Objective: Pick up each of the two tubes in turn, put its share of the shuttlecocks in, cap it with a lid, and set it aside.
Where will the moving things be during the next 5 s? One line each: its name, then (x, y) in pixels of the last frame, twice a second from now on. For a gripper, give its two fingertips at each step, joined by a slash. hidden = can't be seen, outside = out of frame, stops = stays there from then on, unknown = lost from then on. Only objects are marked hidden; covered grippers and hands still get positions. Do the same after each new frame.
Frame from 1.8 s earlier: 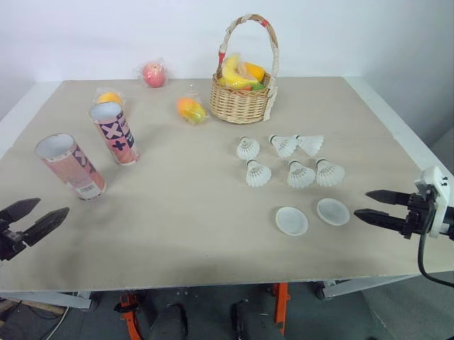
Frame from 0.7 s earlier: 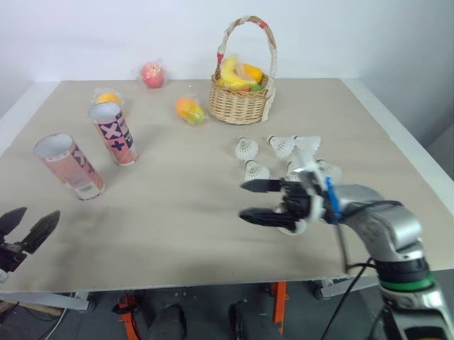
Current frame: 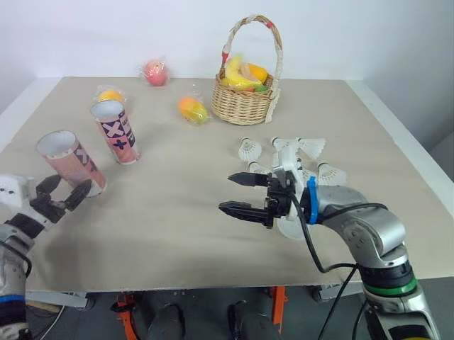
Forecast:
pink shuttlecock tube: (72, 166) (77, 162) (77, 162) (79, 161) (79, 161) (117, 173) (138, 183) (147, 193) (150, 200) stops
white shuttlecock: (258, 173) (258, 173) (258, 173) (258, 173) (258, 173) (258, 173) (258, 173) (259, 172) (259, 159) (229, 163) (199, 176)
left gripper: (60, 176)/(92, 180) (79, 164)/(110, 170) (77, 168)/(111, 175) (81, 165)/(111, 172) (82, 164)/(111, 171) (124, 177)/(138, 192) (140, 187)/(145, 209) (144, 197)/(148, 222) (146, 204)/(150, 229) stops
right gripper: (228, 178)/(219, 206) (239, 179)/(228, 208) (241, 182)/(230, 211) (242, 181)/(231, 211) (242, 181)/(231, 210) (249, 181)/(234, 206) (254, 179)/(233, 194) (254, 176)/(240, 184) (256, 166)/(251, 170) (233, 171)/(230, 175) (210, 167)/(206, 179)

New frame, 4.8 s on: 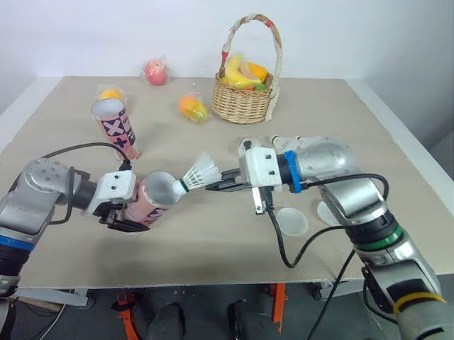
white shuttlecock: (249, 149) (249, 149) (249, 149) hidden hidden hidden (219, 146) (204, 173) (188, 181) (173, 189) (168, 192)
right gripper: (209, 181)/(206, 188) (213, 147)/(207, 166) (218, 114)/(208, 145) (225, 127)/(217, 148) (233, 140)/(225, 150) (231, 143)/(225, 146) (219, 153)/(215, 157) (224, 175)/(219, 182) (252, 166)/(239, 174) (279, 158)/(260, 167) (292, 170)/(271, 180)

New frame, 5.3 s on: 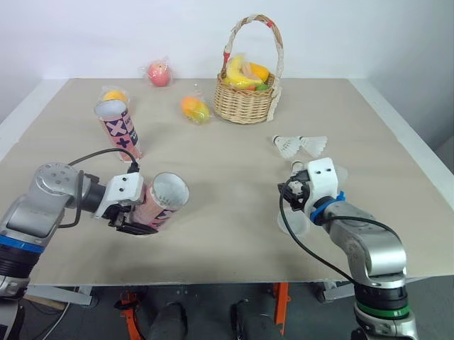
pink shuttlecock tube: (160, 203) (160, 203) (160, 202) (162, 201) (162, 200) (162, 200) (162, 201) (166, 200) (163, 201) (164, 199) (177, 188)
white shuttlecock: (301, 174) hidden hidden (220, 142) (184, 179) (170, 190) (171, 190) (175, 188) (172, 189) hidden hidden
white shuttlecock: (284, 146) (284, 146) (273, 145) (262, 142) (254, 139) (253, 139) (253, 139) (253, 139) hidden hidden hidden
left gripper: (155, 207)/(158, 232) (156, 207)/(159, 232) (157, 206)/(159, 231) (158, 205)/(161, 230) (157, 205)/(160, 229) (157, 205)/(161, 229) (158, 205)/(162, 229) (162, 203)/(165, 228) (160, 203)/(163, 228) (162, 202)/(165, 227) (178, 192)/(183, 219)
right gripper: (297, 176)/(278, 185) (285, 172)/(278, 175) (259, 165)/(254, 167) (228, 154)/(224, 158) (198, 180)/(198, 193) (182, 170)/(196, 208) (222, 149)/(219, 167) (194, 177)/(194, 181) (176, 190)/(176, 195) (171, 197)/(172, 202) (224, 188)/(226, 200)

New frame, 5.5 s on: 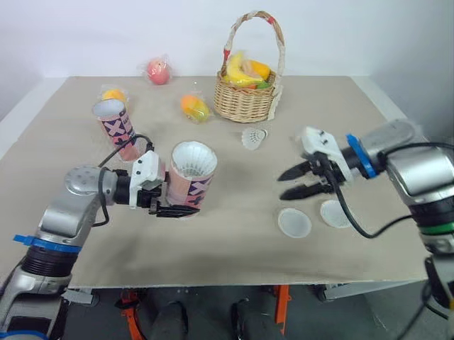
pink shuttlecock tube: (190, 178) (217, 202) (221, 203) (220, 202) (219, 202) (219, 202) (219, 202) (221, 203) (218, 202) (214, 201) (213, 201)
white shuttlecock: (193, 163) (220, 189) (221, 192) (220, 190) (219, 188) hidden hidden hidden hidden hidden hidden
round white plastic lid: (292, 222) (292, 222) (294, 224) (265, 196) (244, 180) (235, 181) (225, 183) (222, 185) (219, 185) (215, 184) (213, 183)
left gripper: (195, 183)/(200, 210) (224, 205)/(230, 231) (228, 203)/(236, 228) (228, 202)/(236, 228) (228, 202)/(235, 227) (228, 202)/(235, 228) (227, 202)/(234, 228) (227, 203)/(233, 228) (226, 202)/(232, 228) (223, 201)/(229, 227) (222, 201)/(228, 227)
right gripper: (277, 179)/(279, 198) (292, 199)/(293, 217) (287, 210)/(287, 215) (256, 177)/(257, 183) (234, 159)/(234, 165) (223, 162)/(225, 168) (213, 166)/(215, 171) (209, 169)/(211, 175) (205, 166)/(212, 181) (206, 157)/(212, 169) (209, 173)/(211, 177)

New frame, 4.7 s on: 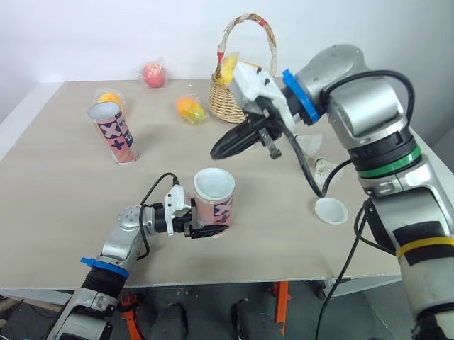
pink shuttlecock tube: (214, 201) (213, 201) (209, 203) (212, 202) (213, 202) (212, 203) (208, 202) (204, 202) (248, 191) (322, 172) (397, 153)
round white plastic lid: (214, 183) (213, 183) (209, 185) (212, 185) (213, 184) (212, 185) (208, 185) (203, 185) (251, 173) (333, 150) (414, 127)
left gripper: (222, 201)/(228, 227) (221, 201)/(228, 227) (219, 202)/(226, 228) (221, 202)/(228, 227) (217, 198)/(224, 227) (198, 196)/(204, 230) (159, 186)/(168, 220) (147, 178)/(157, 215) (169, 170)/(182, 205) (204, 155)/(218, 186) (239, 140)/(254, 167)
right gripper: (211, 153)/(213, 158) (207, 186)/(209, 190) (204, 181)/(207, 188) (236, 168)/(241, 186) (257, 177)/(258, 205) (244, 196)/(241, 228) (220, 198)/(216, 229) (208, 198)/(201, 227) (249, 188)/(238, 211) (321, 168)/(306, 185) (393, 149)/(374, 159)

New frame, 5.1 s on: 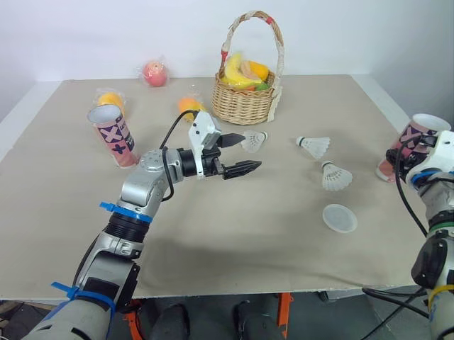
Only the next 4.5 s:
pink shuttlecock tube: (116, 132) (116, 132) (116, 132) (116, 132) (116, 132) (117, 132) (117, 131) (116, 130) (115, 121) (113, 112)
round white plastic lid: (431, 123) (426, 128) stops
left gripper: (246, 137)/(262, 163) (239, 136)/(256, 161) (217, 142)/(236, 162) (148, 163)/(175, 167) (135, 155)/(162, 158) (122, 147)/(148, 149) (113, 141)/(140, 142) (113, 140)/(138, 141) (111, 132)/(136, 134) (109, 125)/(134, 127)
right gripper: (408, 145)/(387, 154) (403, 154)/(377, 160) (380, 181)/(355, 184) (273, 167)/(264, 188) (268, 168)/(257, 190) (262, 169)/(250, 192) (259, 170)/(246, 193) (260, 171)/(247, 193) (263, 166)/(248, 187) (267, 161)/(249, 180)

